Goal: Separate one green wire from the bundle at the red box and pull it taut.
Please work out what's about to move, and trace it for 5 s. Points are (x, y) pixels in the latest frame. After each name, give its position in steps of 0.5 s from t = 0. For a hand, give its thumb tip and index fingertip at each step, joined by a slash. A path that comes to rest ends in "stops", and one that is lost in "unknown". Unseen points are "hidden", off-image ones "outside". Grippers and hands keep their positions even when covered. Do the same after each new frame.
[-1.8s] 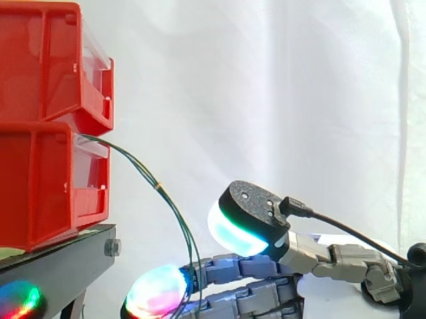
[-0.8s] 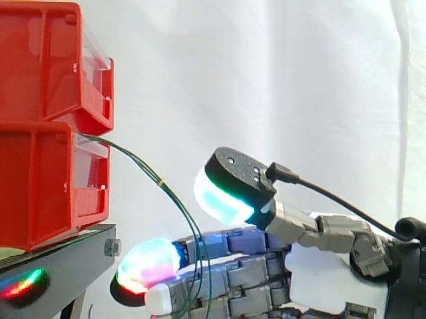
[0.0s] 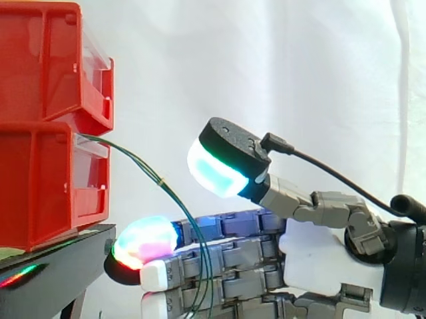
green wire bundle: (185, 211) (193, 210) (194, 204) (194, 201) (181, 207) (182, 207) (200, 191) (210, 187) (187, 205) (195, 198) (210, 185)
five-fingered robot hand: (196, 167)/(132, 234) (201, 190)/(141, 269) (185, 158)/(134, 221) (179, 141)/(136, 193) (183, 159)/(147, 206) (180, 170)/(144, 209) (173, 138)/(131, 177) (174, 132)/(134, 169) (181, 167)/(144, 206) (183, 165)/(153, 196) (184, 153)/(160, 173)

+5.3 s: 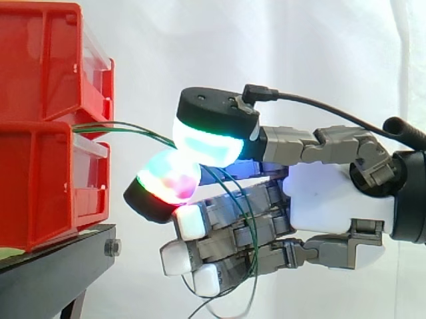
green wire bundle: (220, 177) (231, 166) (242, 156) (245, 153) (247, 151) (250, 149) (247, 154) (250, 155) (253, 158) (256, 159) (259, 146)
five-fingered robot hand: (185, 146)/(165, 160) (192, 137)/(177, 150) (200, 127)/(188, 140) (205, 117)/(192, 140) (211, 106)/(195, 141) (217, 96)/(198, 141) (213, 123)/(199, 142) (214, 111)/(200, 142) (217, 116)/(203, 143) (223, 133)/(208, 143) (224, 104)/(213, 138)

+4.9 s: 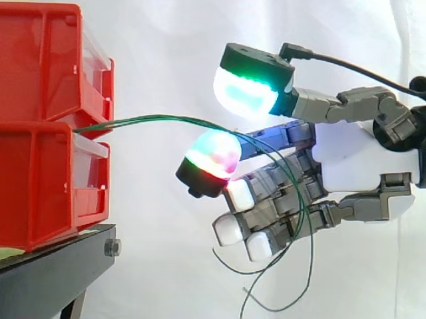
green wire bundle: (260, 145) (254, 152) (256, 152) (283, 100) (270, 116) (263, 150) (253, 177) (266, 162) (267, 171) (271, 148) (272, 137)
five-fingered robot hand: (224, 98)/(213, 138) (226, 127)/(215, 142) (227, 116)/(214, 140) (223, 53)/(204, 92) (224, 66)/(204, 101) (234, 104)/(208, 144) (226, 149)/(204, 179) (217, 132)/(193, 149) (225, 144)/(201, 158) (221, 112)/(203, 143) (218, 98)/(207, 136)

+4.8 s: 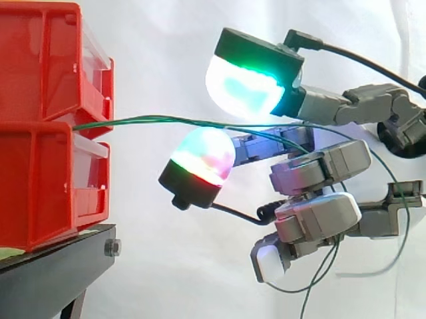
green wire bundle: (273, 134) (270, 141) (266, 148) (264, 151) (264, 156) (267, 161) (273, 154) (277, 147) (280, 140) (277, 121) (278, 102)
five-fingered robot hand: (218, 92)/(204, 134) (218, 106)/(210, 138) (218, 120)/(215, 143) (221, 124)/(217, 146) (227, 130)/(219, 153) (230, 131)/(225, 164) (231, 127)/(229, 154) (241, 126)/(233, 142) (254, 120)/(238, 136) (247, 100)/(241, 117) (241, 81)/(243, 99)

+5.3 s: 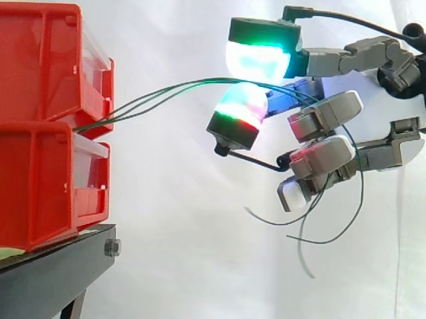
green wire bundle: (280, 90) (280, 90) (276, 103) (276, 104) (279, 107) (277, 106) (277, 105) (273, 104) stops
five-fingered robot hand: (237, 69)/(245, 88) (244, 62)/(246, 92) (250, 85)/(251, 103) (247, 78)/(250, 105) (251, 90)/(249, 106) (260, 94)/(249, 106) (247, 86)/(249, 105) (253, 86)/(248, 101) (253, 79)/(246, 105) (242, 81)/(246, 106) (245, 88)/(246, 106)

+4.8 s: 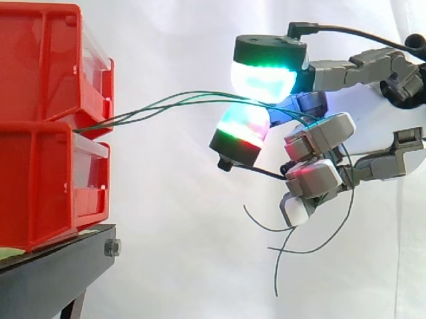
green wire bundle: (273, 106) (273, 106) (275, 111) (279, 119) (278, 117) (276, 103) (275, 99) (266, 104) (265, 111) stops
five-fingered robot hand: (242, 89)/(246, 107) (250, 87)/(246, 106) (255, 91)/(248, 110) (258, 99)/(252, 117) (253, 98)/(250, 114) (241, 83)/(244, 103) (245, 77)/(244, 100) (249, 85)/(242, 101) (253, 87)/(240, 98) (242, 74)/(240, 98) (241, 82)/(241, 99)

